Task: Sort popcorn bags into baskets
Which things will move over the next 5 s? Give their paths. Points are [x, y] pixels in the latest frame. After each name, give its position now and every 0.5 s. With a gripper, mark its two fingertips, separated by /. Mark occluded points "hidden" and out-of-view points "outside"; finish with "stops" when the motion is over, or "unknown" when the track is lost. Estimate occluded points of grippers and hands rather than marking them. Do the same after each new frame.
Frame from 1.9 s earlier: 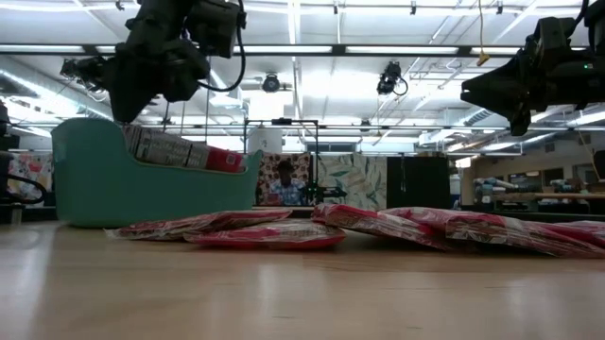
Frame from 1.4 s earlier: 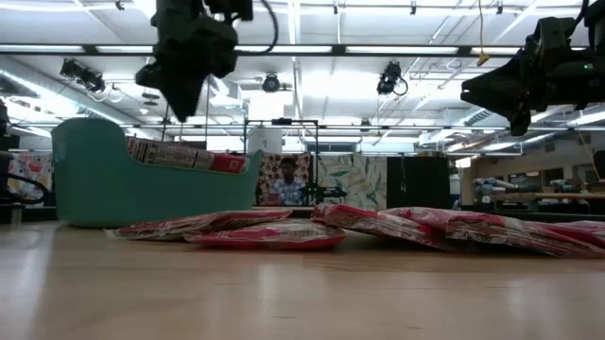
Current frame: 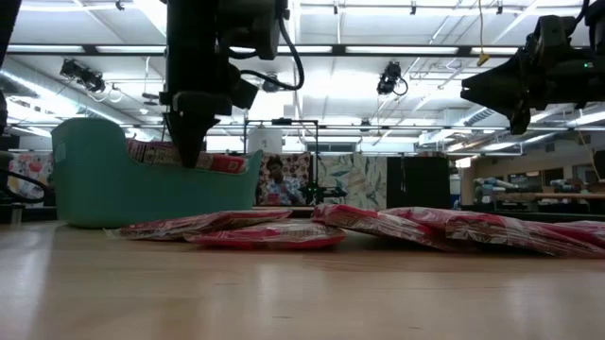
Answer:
red popcorn bag: [182, 165] [176, 156] [162, 143] [151, 163] hidden hidden hidden hidden hidden hidden hidden
robot's left gripper: [187, 167]/[190, 171] [178, 154]/[178, 155] [164, 136]/[164, 136] [153, 144]/[156, 150] [223, 129]/[227, 131] [239, 119]/[239, 117] [215, 74]/[198, 76] [191, 63]/[174, 62] [174, 39]/[162, 33] [160, 52]/[150, 49] [155, 49]/[146, 48]
robot's right gripper: [460, 86]/[459, 96] [460, 84]/[459, 94] [460, 83]/[459, 93] [460, 83]/[459, 93] [460, 83]/[459, 93] [460, 83]/[459, 93] [460, 83]/[459, 93] [460, 83]/[459, 93] [460, 83]/[459, 93] [467, 47]/[465, 60] [473, 45]/[472, 57]

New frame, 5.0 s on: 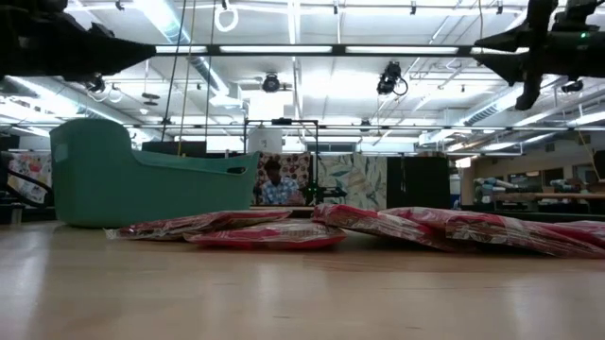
red popcorn bag: [386, 226] [386, 226] [386, 226] [386, 226] [386, 226] [386, 226] [386, 226] [386, 230] [385, 230] [319, 175] [245, 96]
red popcorn bag: [199, 225] [199, 225] [199, 225] [199, 225] [199, 225] [199, 225] [199, 225] [194, 220] [186, 222] [185, 226] [184, 227]
robot's left gripper: [155, 49]/[146, 48] [158, 48]/[151, 49] [159, 51]/[151, 51] [159, 55]/[151, 54] [159, 56]/[151, 56] [159, 58]/[151, 58] [159, 61]/[150, 52] [155, 65]/[144, 52] [155, 66]/[144, 53] [154, 70]/[143, 57] [155, 41]/[143, 26]
robot's right gripper: [473, 45]/[472, 57] [437, 48]/[435, 63] [372, 52]/[373, 66] [305, 74]/[307, 83] [307, 120]/[310, 123] [342, 142]/[348, 149] [321, 181]/[323, 179] [326, 230]/[323, 224] [322, 219]/[321, 219] [297, 128]/[297, 128] [238, 42]/[238, 42]

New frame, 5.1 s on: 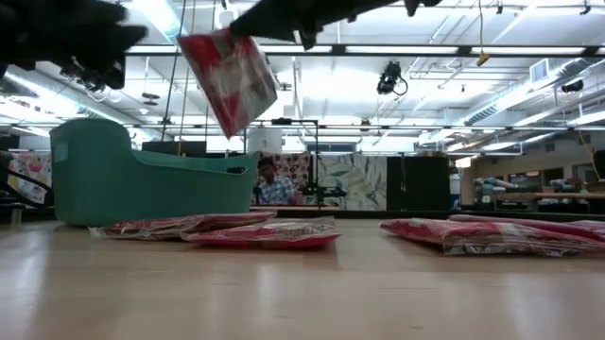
red popcorn bag: [230, 79] [208, 62] [183, 96] [159, 130] hidden hidden hidden hidden hidden hidden hidden
robot's left gripper: [144, 28]/[127, 10] outside [24, 2]/outside [24, 20]/outside [38, 26]/outside [75, 55]/[30, 37] [97, 66]/[61, 51] [107, 73]/[76, 59] [117, 82]/[90, 67] [130, 83]/[103, 70] [135, 94]/[109, 82]
robot's right gripper: [232, 27]/[232, 27] [212, 15]/[212, 15] [155, 25]/[155, 25] [160, 88]/[160, 88] [164, 111]/[173, 113] [206, 88]/[214, 91] [240, 134]/[246, 134] [288, 174]/[290, 174] [287, 196]/[286, 192] [291, 202]/[289, 197] [276, 199]/[272, 191]

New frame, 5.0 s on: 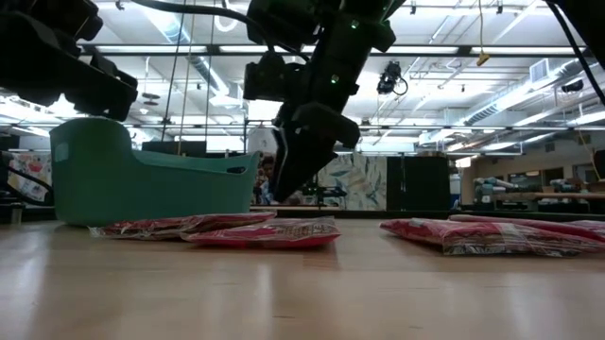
robot's left gripper: [135, 94]/[109, 82] [115, 137]/[79, 127] [111, 144]/[76, 133] [106, 135]/[68, 121] [105, 134]/[68, 120] [106, 134]/[68, 120] [110, 123]/[72, 109] [108, 131]/[70, 119] [97, 130]/[55, 117] [98, 131]/[57, 118] [99, 147]/[56, 139]
robot's right gripper: [276, 199]/[272, 191] [291, 203]/[284, 189] stops

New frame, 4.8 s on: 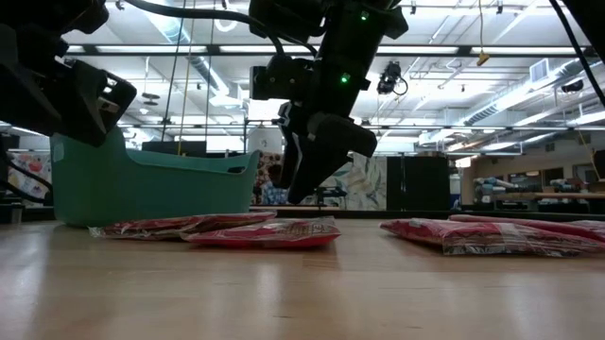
robot's left gripper: [101, 140]/[59, 130] [88, 159]/[43, 152] [57, 159]/[3, 146] [47, 181]/outside [138, 212]/[115, 219] [124, 228]/[101, 235] [123, 228]/[100, 235] [109, 217]/[77, 223] [75, 170]/[38, 174] [118, 156]/[96, 162] [119, 161]/[97, 167]
robot's right gripper: [292, 201]/[284, 187] [292, 201]/[284, 187] [275, 194]/[270, 182] [248, 205]/[241, 183] [249, 212]/[238, 192] [258, 224]/[244, 206] [250, 224]/[237, 206] [247, 219]/[246, 219] [255, 172]/[254, 172] [220, 181]/[217, 174] [205, 187]/[201, 166]

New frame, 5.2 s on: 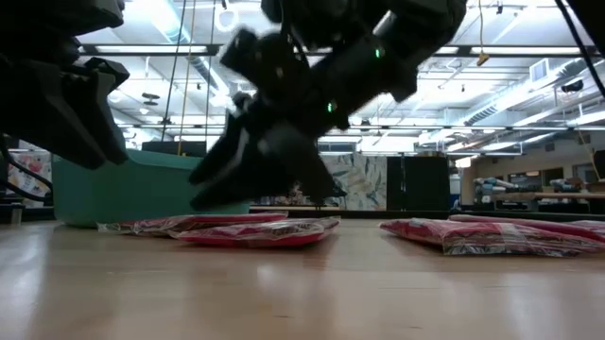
red popcorn bag: [193, 225] [196, 225] [210, 218] [228, 204] [230, 193] [230, 185] [230, 172] [225, 119] [205, 70] [177, 87] [149, 127]
red popcorn bag: [257, 233] [259, 232] [268, 232] [280, 232] stops
robot's left gripper: [123, 161]/[102, 168] [119, 163]/[98, 170] [104, 153]/[77, 157] [115, 130]/[88, 135] [167, 161]/[143, 188] [174, 177]/[161, 196] [163, 184]/[162, 185] [163, 99]/[163, 99] [150, 56]/[150, 56] [128, 86]/[128, 86] [109, 98]/[109, 101]
robot's right gripper: [193, 201]/[191, 178] [206, 233]/[201, 211] [208, 233]/[208, 231] [218, 186]/[218, 186] [214, 171]/[214, 171] [197, 146]/[197, 146] [208, 104]/[211, 103] [311, 80]/[315, 78] [326, 102]/[330, 98] [322, 98]/[326, 95] [315, 92]/[319, 89]

